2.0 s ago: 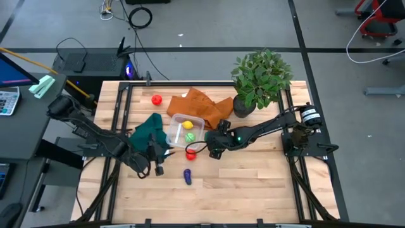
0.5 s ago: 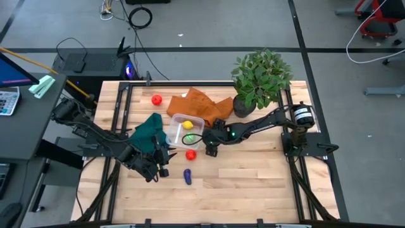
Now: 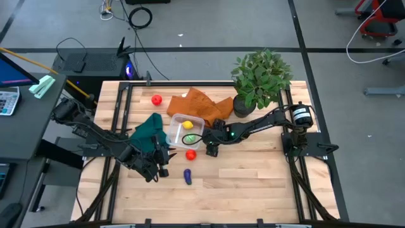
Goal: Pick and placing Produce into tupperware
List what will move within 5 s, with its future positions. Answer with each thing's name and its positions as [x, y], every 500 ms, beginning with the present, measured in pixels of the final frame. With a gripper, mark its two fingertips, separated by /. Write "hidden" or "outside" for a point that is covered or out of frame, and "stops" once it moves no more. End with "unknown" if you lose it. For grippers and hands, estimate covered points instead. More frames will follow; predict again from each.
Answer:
dark green toy pepper: hidden hidden hidden hidden [202, 148] [195, 138] [185, 132] hidden hidden hidden hidden
left gripper: [177, 148]/[177, 153] [177, 148]/[177, 153] [176, 148]/[177, 153] [175, 148]/[176, 152] [172, 146]/[173, 149] [166, 144]/[168, 148] [164, 143]/[165, 147] stops
right gripper: [209, 131]/[207, 142] [209, 132]/[207, 141] [211, 133]/[208, 142] [212, 137]/[209, 146] [204, 142]/[202, 152] [196, 133]/[194, 142] [186, 128]/[185, 137] [186, 124]/[185, 133] [188, 123]/[187, 133] stops

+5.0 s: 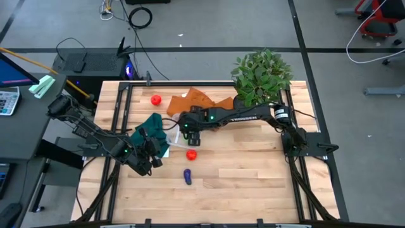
left gripper: [163, 142]/[164, 146] [156, 139]/[158, 143] [152, 133]/[154, 136] [148, 126]/[151, 129] [147, 113]/[152, 121] [144, 110]/[151, 116] [146, 98]/[153, 106] [147, 87]/[156, 97] [147, 84]/[159, 91] [147, 87]/[161, 92] [148, 88]/[163, 92]
right gripper: [189, 122]/[188, 136] [185, 127]/[187, 142] [185, 131]/[185, 147] [184, 136]/[183, 152] [184, 141]/[183, 156] stops

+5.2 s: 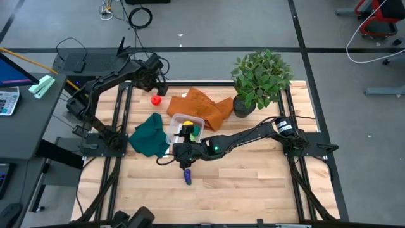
left gripper: [148, 89]/[163, 92] [148, 91]/[163, 94] [148, 94]/[163, 96] [148, 94]/[163, 96] [148, 94]/[163, 97] [149, 96]/[163, 99] stops

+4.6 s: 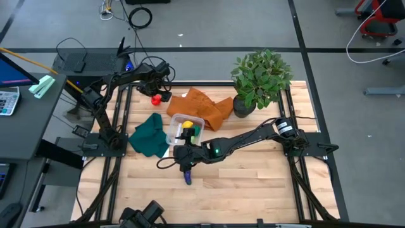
red toy apple: [156, 100] [156, 100] [156, 100] [156, 103] [157, 106] [159, 112] [167, 125] hidden hidden hidden [182, 130]
left gripper: [151, 98]/[161, 100] [151, 98]/[161, 100] [151, 98]/[161, 101] [152, 101]/[161, 103] [153, 104]/[162, 107] [155, 109]/[164, 112] [163, 122]/[171, 125] [169, 124]/[177, 127] [172, 125]/[181, 128] [175, 125]/[184, 128] [177, 128]/[186, 130]
right gripper: [184, 146]/[184, 161] [184, 146]/[184, 161] [184, 146]/[184, 161] [185, 146]/[184, 162] [186, 147]/[184, 162] [188, 147]/[186, 163] [193, 148]/[190, 163] [199, 152]/[195, 168] [206, 149]/[200, 164] [213, 144]/[206, 158] [217, 141]/[210, 155]

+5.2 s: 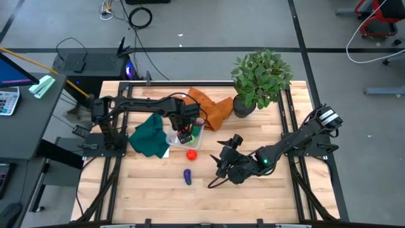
left gripper: [177, 129]/[186, 131] [177, 129]/[189, 132] [176, 128]/[189, 130] [175, 126]/[189, 129] [173, 135]/[185, 139] [179, 148]/[177, 157] [185, 158]/[176, 171] [189, 165]/[179, 178] [191, 167]/[181, 179] [193, 170]/[182, 180] [193, 172]/[182, 181]
right gripper: [217, 141]/[210, 155] [217, 141]/[210, 155] [217, 141]/[210, 155] [217, 141]/[210, 155] [217, 141]/[210, 155] [216, 151]/[212, 166] [217, 170]/[218, 186] [218, 178]/[221, 194] [219, 172]/[221, 186] [222, 170]/[224, 184] [222, 170]/[224, 184]

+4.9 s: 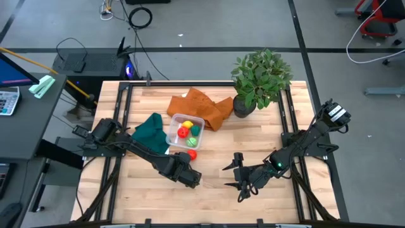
left gripper: [193, 172]/[182, 181] [193, 172]/[182, 181] [193, 172]/[182, 181] [192, 173]/[183, 180] [191, 174]/[184, 179] [190, 175]/[185, 179] [190, 174]/[185, 178] [188, 157]/[183, 161] [185, 143]/[180, 146] [182, 131]/[177, 134] [182, 130]/[174, 133]
right gripper: [222, 170]/[224, 184] [222, 170]/[224, 184] [222, 170]/[224, 184] [222, 170]/[224, 185] [222, 171]/[224, 185] [222, 171]/[224, 185] [222, 171]/[224, 185] [222, 171]/[224, 185] [223, 160]/[222, 173] [225, 146]/[220, 159] [224, 147]/[219, 159]

